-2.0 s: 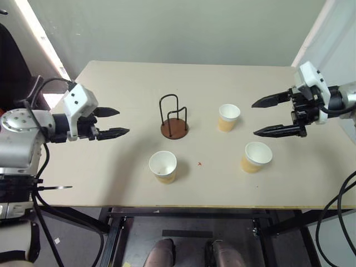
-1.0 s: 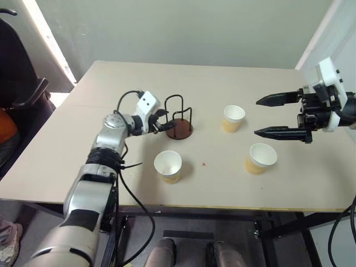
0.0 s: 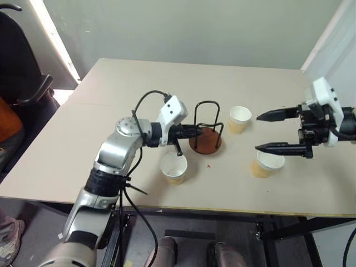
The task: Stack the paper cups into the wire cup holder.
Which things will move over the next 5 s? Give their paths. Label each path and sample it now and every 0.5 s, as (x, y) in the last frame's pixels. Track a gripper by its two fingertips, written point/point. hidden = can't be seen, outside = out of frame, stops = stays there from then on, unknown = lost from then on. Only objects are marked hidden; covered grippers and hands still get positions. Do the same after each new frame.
wire cup holder with wooden base: (206, 131) (213, 151) (214, 159) (213, 159) (212, 160) (209, 160) stops
yellow and white paper cup: (268, 162) (264, 160) (265, 161) (266, 161) (265, 161) (260, 131) (236, 117) (216, 144) (208, 156) stops
yellow and white paper cup: (239, 120) (237, 120) (238, 120) (237, 120) (237, 120) (233, 119) (231, 119) (231, 119) (231, 118) (230, 116) (232, 111)
yellow and white paper cup: (174, 168) (173, 168) (174, 169) (174, 170) (173, 171) (170, 172) (167, 172) stops
left gripper: (202, 130)/(203, 132) (210, 149)/(211, 152) (208, 155)/(210, 163) (196, 143)/(203, 161) (169, 128)/(175, 148) (155, 130)/(161, 150) (154, 136)/(159, 156) (154, 135)/(160, 155) (155, 116)/(165, 134) (161, 113)/(172, 128) (166, 112)/(177, 128)
right gripper: (256, 118)/(255, 147) (249, 131)/(248, 159) (250, 134)/(248, 162) (258, 146)/(256, 171) (260, 157)/(256, 175) (267, 134)/(253, 146) (246, 117)/(232, 132) (221, 125)/(220, 143) (223, 99)/(222, 119) (232, 110)/(227, 119) (229, 112)/(227, 116)

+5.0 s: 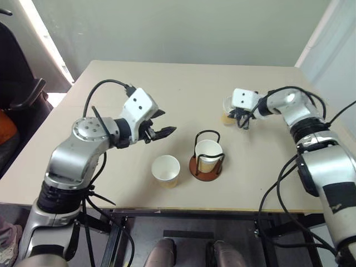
wire cup holder with wooden base: (207, 159) (205, 160) (205, 160) (205, 160) (205, 160) (205, 160) (205, 160) (210, 161) (212, 162) (215, 162) (215, 162)
yellow and white paper cup: (209, 155) (206, 157) (206, 157) (206, 157) (206, 157) (207, 157) (207, 157) (211, 158) (214, 159) stops
yellow and white paper cup: (232, 111) (219, 116) (212, 135) (215, 139) (207, 153) (207, 153) (207, 153) (212, 154) (215, 155) (216, 156) (218, 155)
yellow and white paper cup: (166, 171) (164, 173) (164, 172) (164, 172) (164, 172) (162, 173) (159, 174) (167, 129) (206, 125) (209, 141) (217, 150)
left gripper: (166, 112)/(177, 128) (157, 130)/(161, 151) (157, 142)/(161, 163) (153, 144)/(156, 166) (150, 144)/(154, 163) (155, 149)/(158, 162) (161, 157)/(163, 163) (170, 113)/(171, 116) (211, 107)/(212, 111) (215, 123)/(216, 128) (232, 114)/(228, 131)
right gripper: (229, 112)/(227, 116) (230, 115)/(226, 123) (221, 135)/(219, 143) (222, 140)/(219, 147) (212, 139)/(222, 160) (215, 132)/(223, 164) (217, 133)/(221, 167) (237, 112)/(243, 146) (258, 114)/(258, 144) (260, 116)/(256, 146) (258, 117)/(254, 147)

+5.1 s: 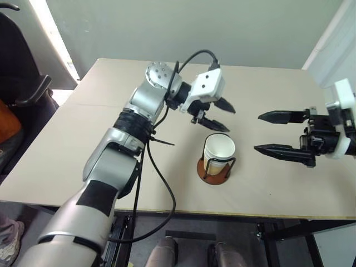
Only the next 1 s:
wire cup holder with wooden base: (215, 162) (209, 162) (208, 161)
yellow and white paper cup: (217, 159) (211, 160) (209, 158)
yellow and white paper cup: (218, 155) (211, 156) (210, 154)
yellow and white paper cup: (219, 151) (212, 152) (211, 150)
left gripper: (235, 112)/(230, 131) (164, 129)/(165, 145) (110, 137)/(115, 152)
right gripper: (258, 117)/(254, 147) (247, 129)/(245, 153) (270, 119)/(272, 143)

